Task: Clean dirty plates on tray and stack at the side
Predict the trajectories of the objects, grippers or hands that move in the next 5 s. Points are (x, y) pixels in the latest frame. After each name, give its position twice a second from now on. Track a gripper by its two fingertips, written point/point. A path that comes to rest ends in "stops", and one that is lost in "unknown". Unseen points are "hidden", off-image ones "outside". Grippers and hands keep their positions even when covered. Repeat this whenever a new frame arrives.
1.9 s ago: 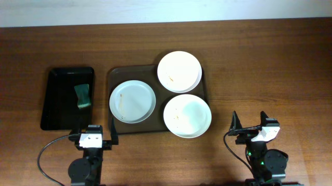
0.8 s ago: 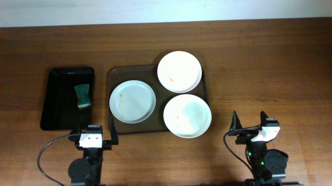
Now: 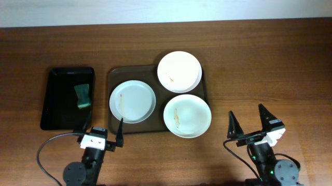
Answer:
green sponge: (82, 96) (82, 96) (82, 96) (83, 96) (83, 96) (83, 97) (75, 89) (104, 96) (123, 107) (127, 103) (126, 108)
robot's left gripper: (91, 112)/(121, 118) (103, 85)/(128, 95) (106, 79)/(129, 85) (71, 91)/(96, 83) (69, 94)/(94, 86) (82, 96)/(89, 94) (78, 85)/(78, 85) (100, 83)/(100, 83) (123, 93)/(123, 93) (131, 104)/(131, 104) (120, 107)/(120, 107)
robot's right gripper: (232, 111)/(259, 104) (224, 87)/(250, 79) (164, 73)/(184, 69) (154, 91)/(164, 89) (153, 99)/(153, 99) (153, 99)/(153, 99) (153, 99)/(153, 99) (153, 98)/(153, 98) (153, 98)/(153, 98) (154, 98)/(154, 98) (152, 101)/(152, 101)

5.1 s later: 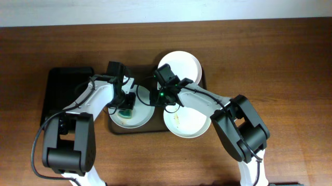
green sponge: (125, 110) (119, 114) (115, 103) (114, 94) (115, 86) (132, 91) (132, 95) (121, 93) hidden (119, 94) (119, 94)
pale blue plate: (131, 106) (131, 108) (131, 105) (137, 92) (146, 76) (144, 85) (142, 87) (143, 88) (157, 68) (222, 60) (247, 79)
robot's left gripper: (130, 107)/(130, 107) (122, 113)/(122, 113) (116, 104)/(116, 104) (115, 78)/(115, 78) (116, 80)/(116, 80) (135, 88)/(135, 88) (130, 91)/(130, 91) (121, 89)/(121, 89) (118, 90)/(118, 90) stops
robot's right gripper: (152, 101)/(152, 101) (152, 101)/(152, 101) (152, 101)/(152, 101) (163, 85)/(164, 85) (174, 74)/(175, 74) (165, 86)/(165, 86) (161, 89)/(161, 89) (165, 84)/(165, 84) (173, 70)/(173, 70) (235, 60)/(235, 60) (270, 94)/(271, 95)

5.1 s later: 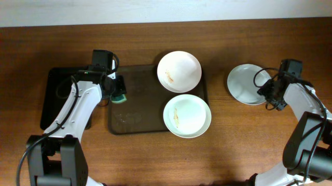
green sponge: (119, 94) (119, 94) (119, 95) (119, 96) (124, 101) (129, 106) (132, 92) (132, 106) (131, 109) (129, 110) (125, 85)
pale green plate: (187, 116) (187, 116) (171, 113) (144, 110) (143, 108) (142, 107) (142, 104) (141, 103) (141, 104) (141, 106) (140, 108)
robot's left gripper: (118, 90)/(118, 90) (118, 90)/(118, 90) (118, 90)/(118, 90) (118, 91)/(118, 91) (118, 92)/(118, 92) (131, 102)/(131, 102) (131, 89)/(131, 89) (139, 117)/(139, 117) (139, 92)/(139, 92) (129, 108)/(129, 108) (125, 84)/(125, 84)
robot's right gripper: (263, 93)/(275, 103) (211, 112)/(221, 115) (196, 124)/(196, 124) (162, 109)/(169, 111) (164, 106)/(169, 106) (163, 106)/(163, 106) stops

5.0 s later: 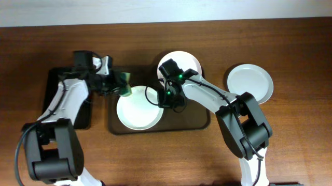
green sponge: (125, 85) (119, 89) (119, 89) (118, 89) (118, 89) (118, 90) (117, 90) (117, 90) (128, 87) (140, 98) (139, 102)
pale green plate: (140, 108) hidden (173, 81) (249, 66) (252, 77) (250, 81) stops
pinkish white plate: (179, 72) (179, 72) (179, 72) (179, 72) (179, 72) (175, 80) (169, 90) (164, 97) (151, 97) (146, 99) (146, 99)
robot's left gripper: (125, 84)/(125, 84) (119, 88)/(119, 88) (119, 88)/(119, 88) (118, 89)/(118, 89) (118, 88)/(118, 88) (117, 88)/(117, 88) (117, 89)/(117, 89) (117, 89)/(117, 89) (126, 86)/(126, 86) (140, 96)/(140, 96) (137, 87)/(137, 87)
robot's right gripper: (162, 107)/(163, 107) (186, 90)/(186, 89) (186, 82)/(186, 82) (276, 68)/(276, 68) (264, 89)/(271, 95) (193, 80)/(201, 81) (188, 99)/(188, 99) (179, 88)/(183, 85) (167, 101)/(167, 101) stops

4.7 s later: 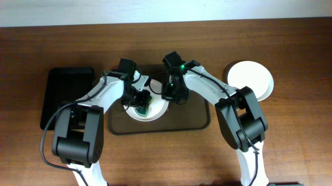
green sponge: (144, 105) (135, 100) (137, 94) (139, 99) (139, 95) (137, 93) (129, 100) (121, 93) (120, 86) stops
pinkish white plate: (146, 100) (146, 98) (145, 98) (143, 102) (140, 101) (139, 100) (139, 101) (162, 87) (190, 75) (212, 70) (234, 65)
robot's left gripper: (148, 106)/(148, 106) (132, 91)/(132, 91) (148, 88)/(148, 88) (137, 100)/(137, 100) (142, 93)/(142, 93) (137, 107)/(137, 107) (126, 99)/(126, 99) (120, 86)/(120, 86) stops
robot's right gripper: (167, 100)/(167, 100) (167, 99)/(167, 99) (167, 99)/(167, 99) (165, 100)/(165, 100) (161, 102)/(161, 102) (160, 102)/(161, 102) (160, 102)/(160, 102) (178, 92)/(179, 92) (203, 75)/(204, 75) (195, 73)/(195, 73) (237, 72)/(237, 72)

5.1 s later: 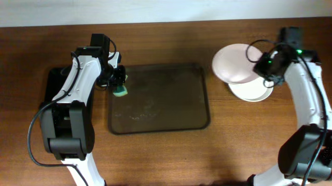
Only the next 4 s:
green sponge: (120, 86) (114, 85) (84, 96) (77, 98) stops
pinkish white plate: (238, 64) (247, 76) (249, 79) stops
robot's left gripper: (122, 84)/(122, 84) (121, 86)/(121, 86) (79, 92)/(80, 91) (51, 77)/(79, 69) (52, 77)/(80, 70) (53, 77)/(81, 70) (53, 78)/(81, 70) (77, 115)/(106, 112) (82, 117)/(111, 118)
robot's right gripper: (263, 73)/(263, 73) (257, 88)/(267, 96) (211, 78)/(230, 81) (223, 69)/(253, 71) (234, 88)/(266, 82) (225, 116)/(251, 110) stops

